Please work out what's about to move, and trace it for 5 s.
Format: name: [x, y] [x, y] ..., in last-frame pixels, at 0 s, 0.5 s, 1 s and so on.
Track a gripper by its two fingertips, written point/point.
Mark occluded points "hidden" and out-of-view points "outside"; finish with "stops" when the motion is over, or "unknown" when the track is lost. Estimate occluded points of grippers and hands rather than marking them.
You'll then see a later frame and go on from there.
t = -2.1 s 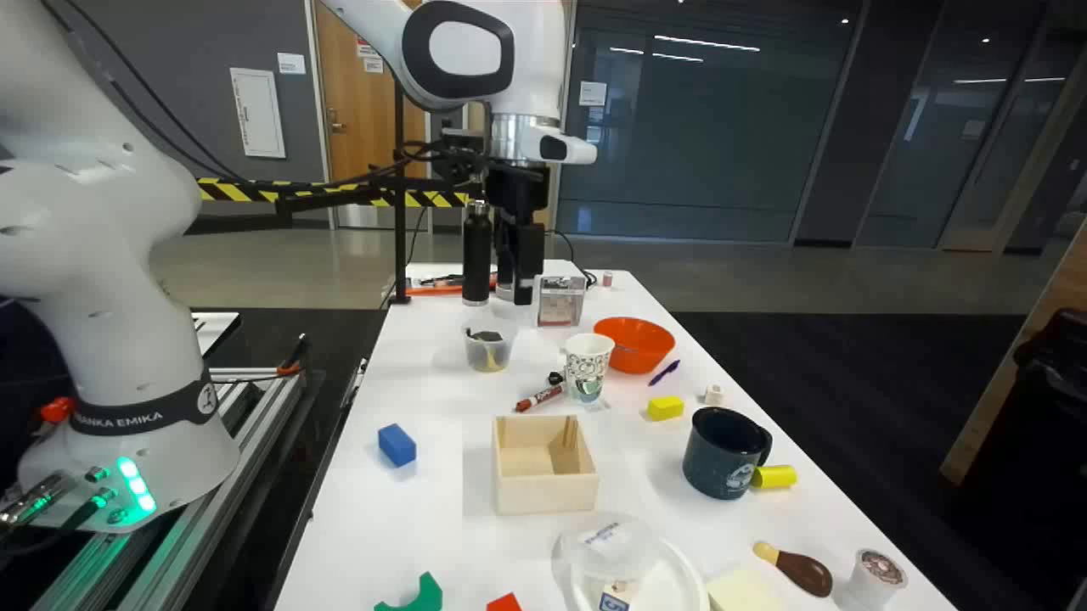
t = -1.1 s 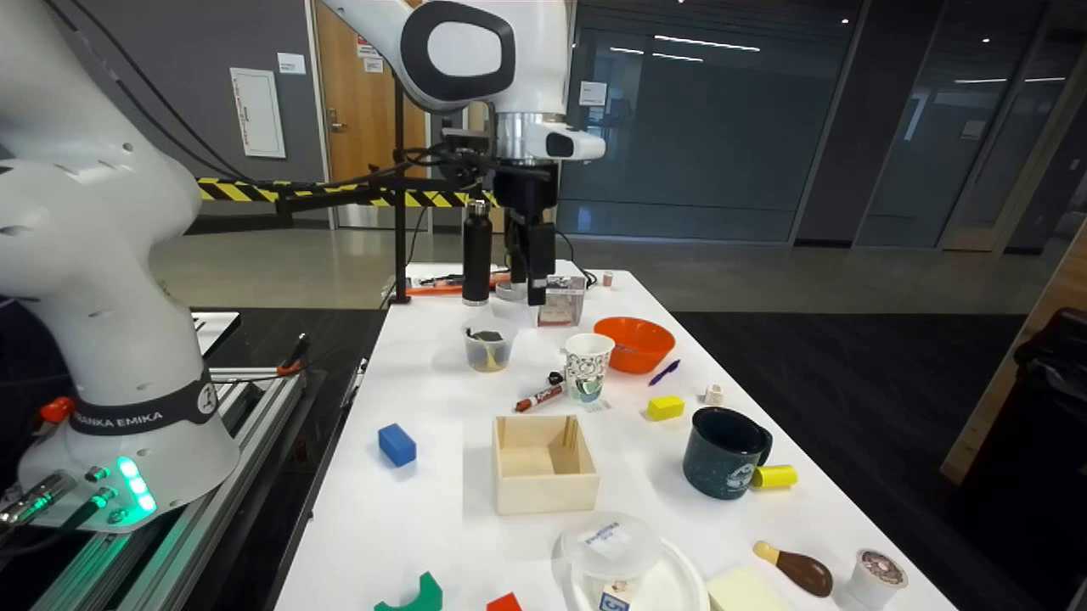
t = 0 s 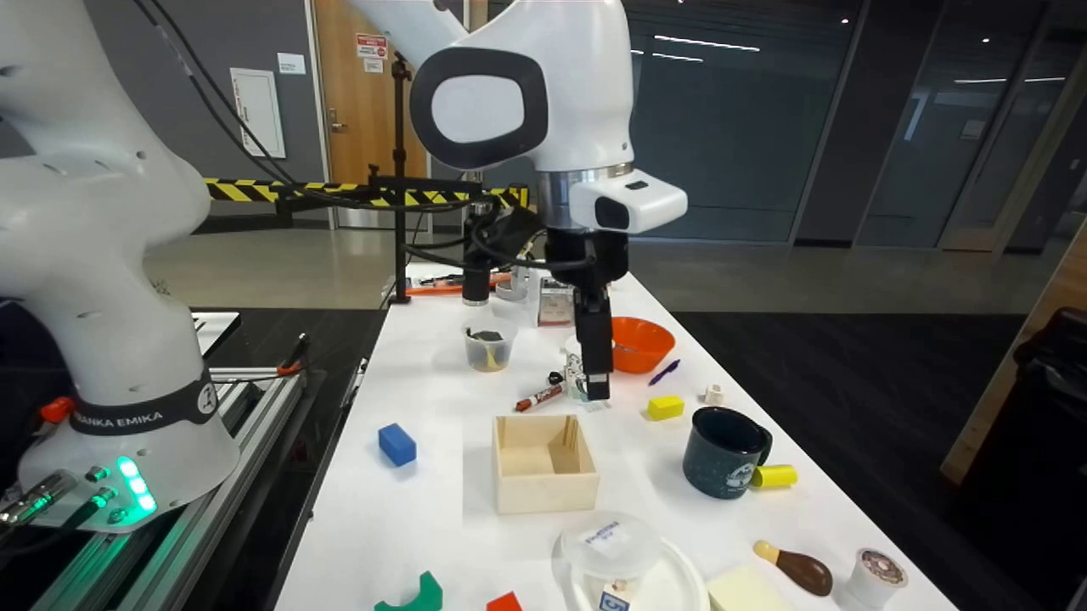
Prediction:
gripper: [599, 397]/[594, 354] [614, 411]/[615, 357] [613, 411]/[614, 357] [610, 444]/[603, 383] [584, 470]/[570, 402] [547, 496]/[543, 425] [548, 493]/[548, 421] [575, 525]/[579, 443] [553, 544]/[561, 461] [544, 573]/[550, 480] [575, 595]/[578, 500]

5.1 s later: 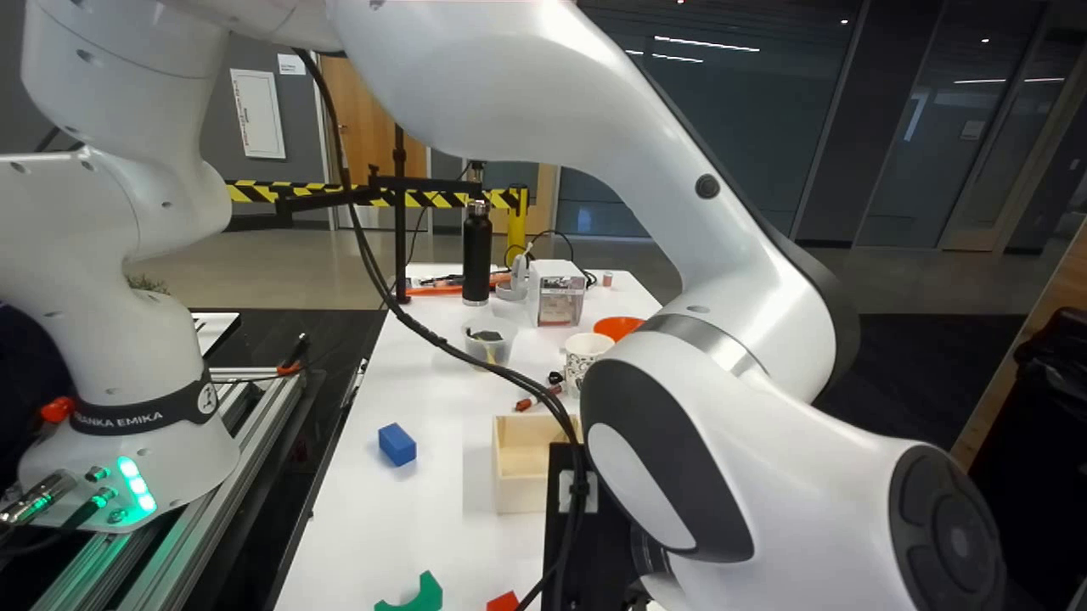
clear round lid with marker: hidden hidden [605, 548] [605, 546] [605, 546] [608, 543] [620, 540] [636, 537] [652, 535] [670, 537] [686, 540]
gripper: [586, 602]/[588, 507] outside/[611, 522] outside/[639, 521] outside/[644, 523] [637, 604]/[631, 517] [636, 599]/[627, 513] [629, 569]/[623, 521] [626, 546]/[625, 540] [638, 545]/[637, 539] [663, 532]/[661, 526] [707, 540]/[705, 535]

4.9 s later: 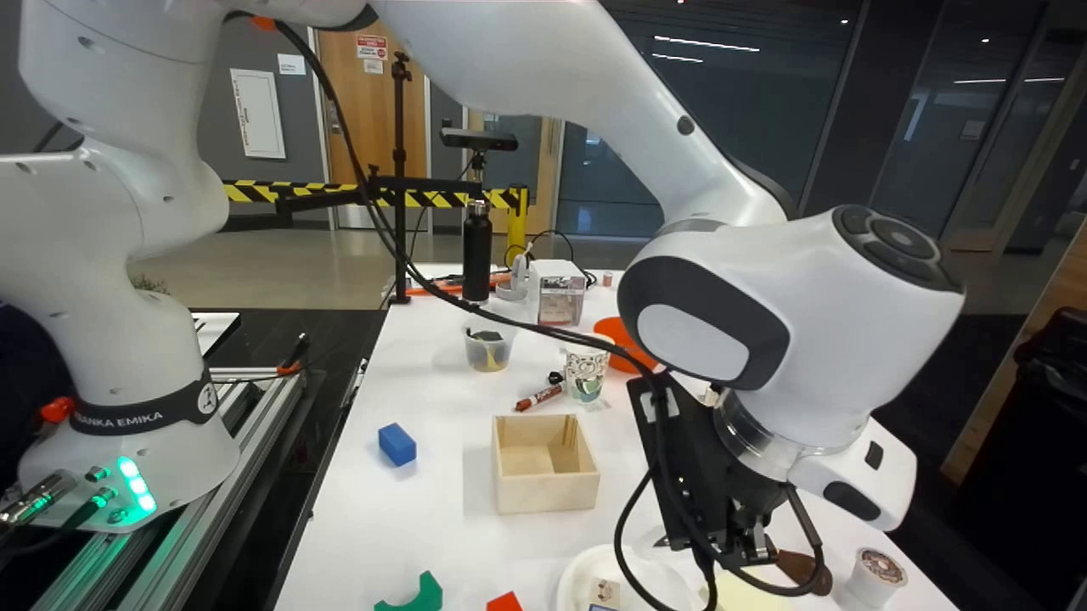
clear round lid with marker: [684, 540] [692, 545] [733, 522] [765, 509] [765, 494] [748, 465] [732, 440] [681, 446] [606, 470] [600, 472] [594, 474]
gripper: [703, 538]/[701, 532] [713, 543]/[711, 538] [746, 505]/[743, 501] [771, 490]/[767, 487] [775, 469]/[771, 467] [748, 441]/[744, 440] [731, 410]/[728, 409] [691, 425]/[687, 424] [611, 449]/[608, 448] [576, 453]/[574, 452] [586, 488]/[584, 485]

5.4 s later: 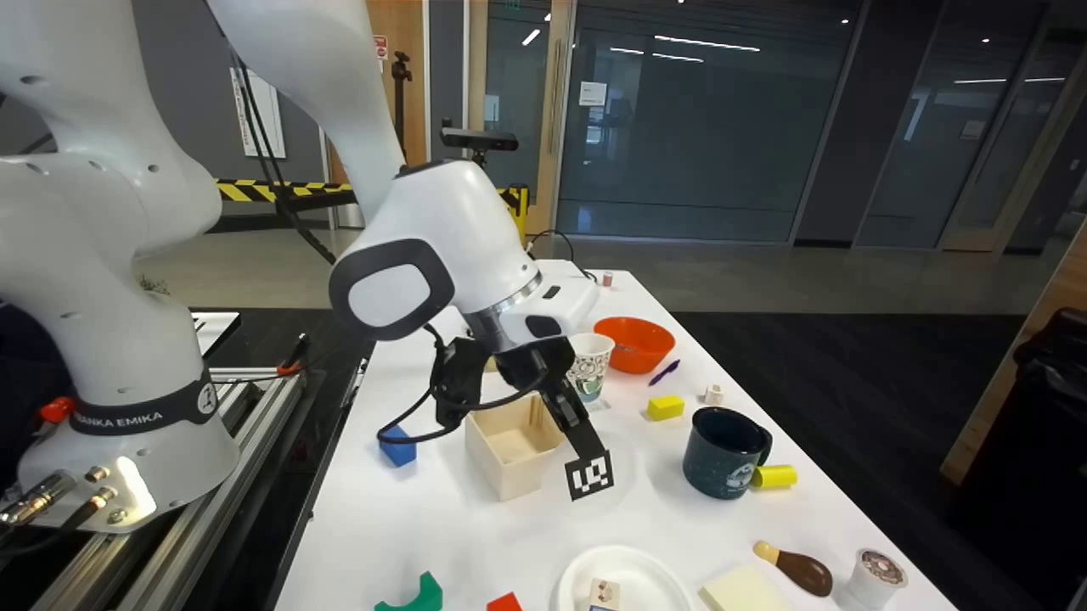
clear round lid with marker: [589, 475] [592, 429] [590, 406] [590, 402] [593, 408] [597, 413] [579, 376] [555, 328] [531, 285] [501, 272] [497, 277]
gripper: [595, 458]/[593, 455] [596, 410]/[594, 408] [600, 381]/[598, 379] [562, 451]/[561, 447] [559, 454]/[558, 451] [595, 424]/[593, 422] [594, 320]/[592, 320] [563, 284]/[561, 285] [525, 270]/[522, 271] [495, 258]/[492, 259] [492, 260]/[489, 261]

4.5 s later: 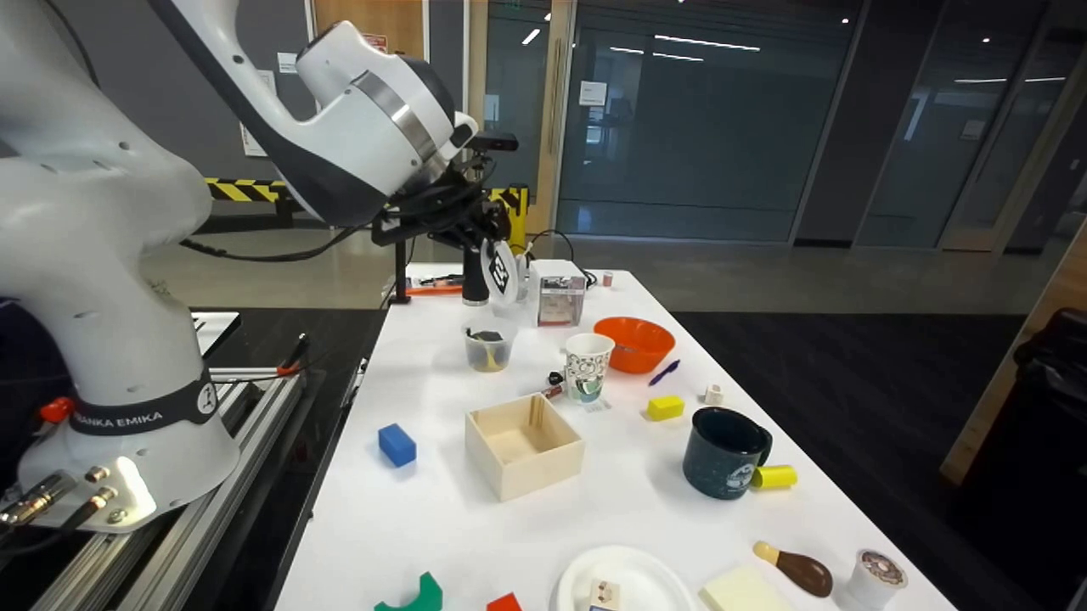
clear round lid with marker: [499, 272] [497, 277] [494, 283] [486, 274] [491, 268] [491, 272] [492, 287] [500, 316] [506, 318] [508, 302] [506, 300]
gripper: [495, 258]/[492, 258] [492, 260]/[489, 261] [489, 270]/[486, 271] [475, 262]/[473, 264] [484, 258]/[482, 260] [479, 259]/[477, 261] [484, 277]/[482, 280] [490, 307]/[487, 310] [495, 304]/[493, 306] [493, 287]/[491, 289] [495, 287]/[493, 289]

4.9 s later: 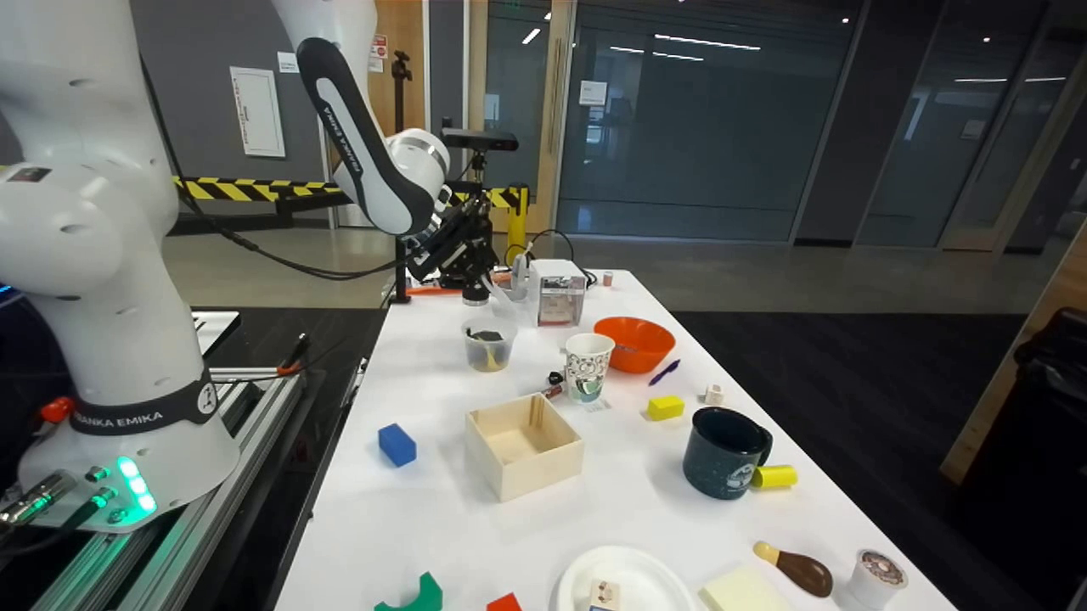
clear round lid with marker: [508, 302] [501, 293] [493, 296] [484, 301] [485, 304] [486, 310] [483, 317] [478, 324] stops
gripper: [493, 287]/[491, 289] [490, 282]/[488, 285] [474, 284]/[473, 287] [475, 294]/[473, 297] [476, 301]/[475, 303] [480, 305]/[479, 307] [481, 306]/[480, 309] [479, 314]/[478, 317] [471, 328]/[470, 331] stops

